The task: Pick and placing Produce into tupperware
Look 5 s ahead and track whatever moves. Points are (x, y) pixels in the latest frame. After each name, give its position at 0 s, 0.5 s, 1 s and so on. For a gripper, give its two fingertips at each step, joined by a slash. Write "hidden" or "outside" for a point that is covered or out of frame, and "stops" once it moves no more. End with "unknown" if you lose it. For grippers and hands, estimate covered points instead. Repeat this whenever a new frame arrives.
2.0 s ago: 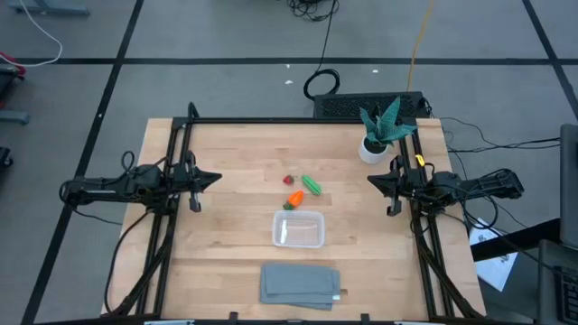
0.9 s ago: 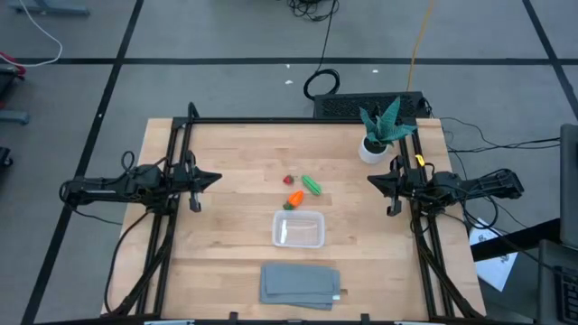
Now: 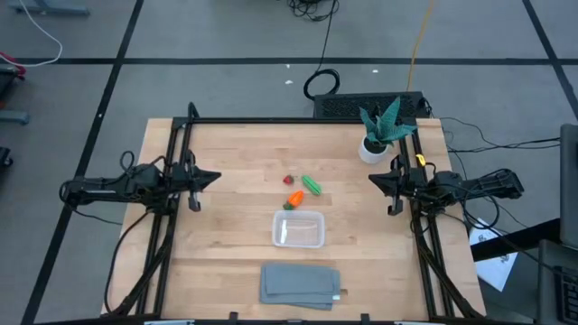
robot's left gripper: (221, 174)/(221, 174) (220, 172)/(220, 173) (233, 167)/(234, 168) (250, 157)/(250, 158) (276, 152)/(276, 152) (291, 154)/(296, 164) (295, 172)/(301, 184) (296, 181)/(303, 192) (293, 188)/(301, 200) (291, 194)/(298, 206) (293, 195)/(300, 207)

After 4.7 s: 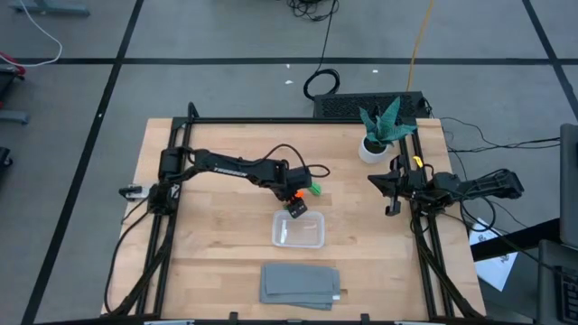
orange toy carrot: (294, 200) (294, 200) (295, 197) (297, 192) (308, 183) (295, 147) (266, 153) (275, 184) (285, 205) (294, 222) (295, 231)
robot's left gripper: (292, 193)/(299, 205) (293, 195)/(300, 208) (295, 196)/(298, 203) (298, 189)/(301, 198) (310, 177)/(311, 187) (296, 142)/(299, 154) (272, 146)/(274, 158) (283, 180)/(282, 192) (296, 204)/(295, 215) (300, 220)/(298, 230) (300, 228)/(297, 238)

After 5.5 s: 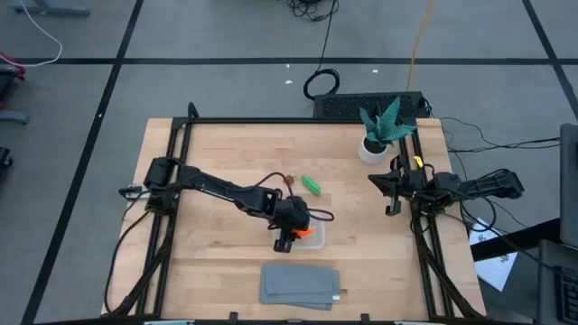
robot's left gripper: (303, 228)/(300, 238) (303, 228)/(301, 238) (303, 226)/(301, 236) (303, 226)/(300, 236) (303, 227)/(299, 237) (303, 228)/(299, 238) (302, 229)/(299, 238) (304, 225)/(299, 239) (307, 225)/(302, 239) (301, 213)/(297, 225) (304, 200)/(304, 201)

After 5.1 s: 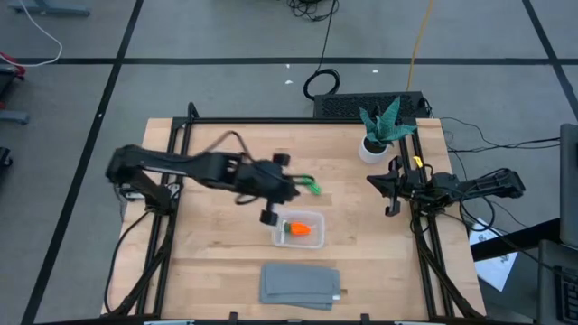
robot's left gripper: (299, 191)/(299, 192) (271, 168)/(271, 168) (249, 171)/(249, 171) (244, 186)/(244, 186) (232, 183)/(232, 183) stops
robot's right gripper: (366, 179)/(366, 179) (366, 179)/(366, 179) (366, 179)/(366, 179) (365, 180)/(365, 180) (364, 180)/(364, 180) (364, 180)/(364, 180) (361, 172)/(361, 172) (351, 161)/(351, 161) (335, 157)/(335, 157) (319, 153)/(319, 153) (310, 147)/(310, 147)

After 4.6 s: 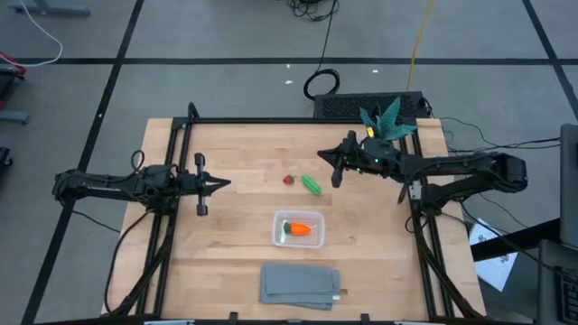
robot's right gripper: (317, 152)/(317, 152) (309, 148)/(309, 148) (307, 146)/(307, 146) (303, 152)/(303, 152) (307, 153)/(307, 153) (309, 160)/(309, 160) (314, 161)/(314, 161) (314, 161)/(314, 161) (313, 165)/(316, 158) (311, 167)/(315, 155) (311, 172)/(315, 161)

